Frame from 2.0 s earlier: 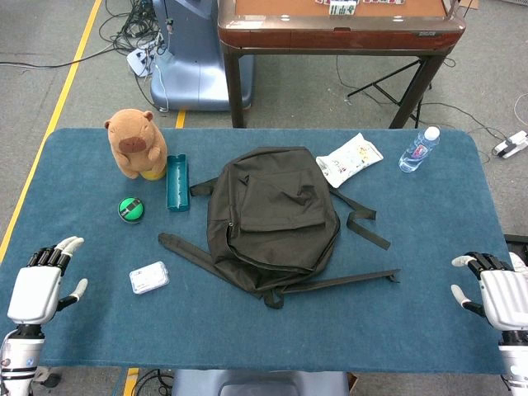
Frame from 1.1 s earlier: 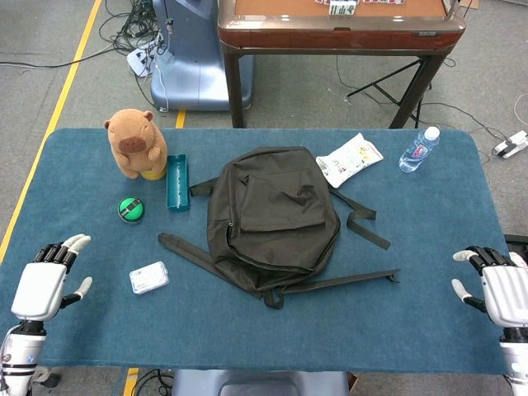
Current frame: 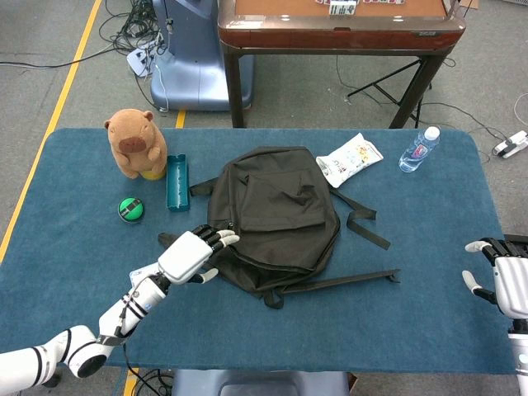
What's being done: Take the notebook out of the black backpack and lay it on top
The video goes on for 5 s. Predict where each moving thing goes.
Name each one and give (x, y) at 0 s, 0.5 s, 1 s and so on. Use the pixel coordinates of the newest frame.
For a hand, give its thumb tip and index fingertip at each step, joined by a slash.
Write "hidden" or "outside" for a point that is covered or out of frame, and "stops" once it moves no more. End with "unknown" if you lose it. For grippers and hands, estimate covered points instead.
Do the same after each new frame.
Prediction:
left hand: (216, 271)/(238, 238) (245, 273)/(269, 244) (262, 271)/(279, 247) (263, 259)/(274, 245) (252, 240)/(262, 222) (242, 224)/(248, 209) (233, 214)/(239, 206) (229, 213)/(234, 206) (228, 211)/(233, 203) stops
right hand: (464, 272)/(466, 248) (468, 273)/(471, 249) (476, 277)/(479, 253) (479, 279)/(482, 255) (442, 281)/(440, 258) (368, 278)/(361, 258) (321, 268)/(313, 250) (304, 257)/(300, 236) (298, 252)/(295, 230) (293, 249)/(287, 227) (284, 249)/(280, 225)

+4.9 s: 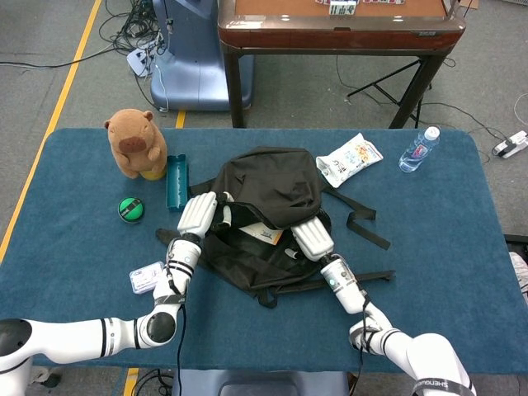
white notebook with yellow spine: (266, 218) (266, 218) (266, 218) (265, 217) (264, 215) (266, 216) (274, 226) (301, 238) (356, 198) (337, 188) (307, 210)
left hand: (227, 207)/(232, 200) (226, 205)/(231, 199) (225, 205)/(230, 199) (223, 205)/(228, 199) (222, 205)/(227, 198) (221, 204)/(226, 197) (225, 206)/(230, 198) (230, 212)/(236, 204) (231, 244)/(240, 233) (233, 280)/(250, 228) (209, 270)/(219, 216)
right hand: (285, 250)/(281, 225) (279, 247)/(276, 224) (273, 244)/(273, 225) (270, 241)/(270, 225) (270, 235)/(270, 224) (278, 234)/(279, 225) (294, 240)/(296, 232) (329, 243)/(332, 235) (391, 216)/(394, 207) (356, 199)/(360, 191) (319, 225)/(320, 217)

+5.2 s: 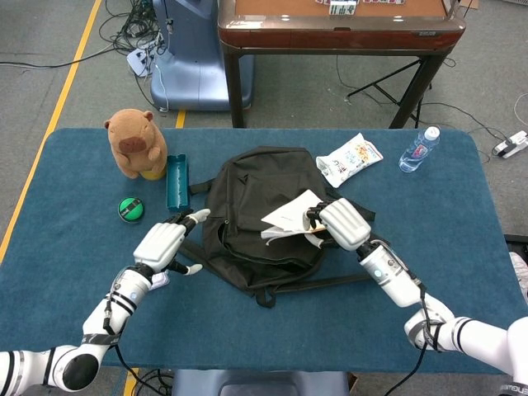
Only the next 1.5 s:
white notebook with yellow spine: (297, 217) (307, 235) stops
left hand: (200, 266)/(209, 212) (184, 266)/(191, 210) (148, 262)/(146, 208) (107, 268)/(97, 219)
right hand: (306, 234)/(307, 226) (334, 257)/(315, 210) (385, 258)/(371, 211) (437, 267)/(431, 238)

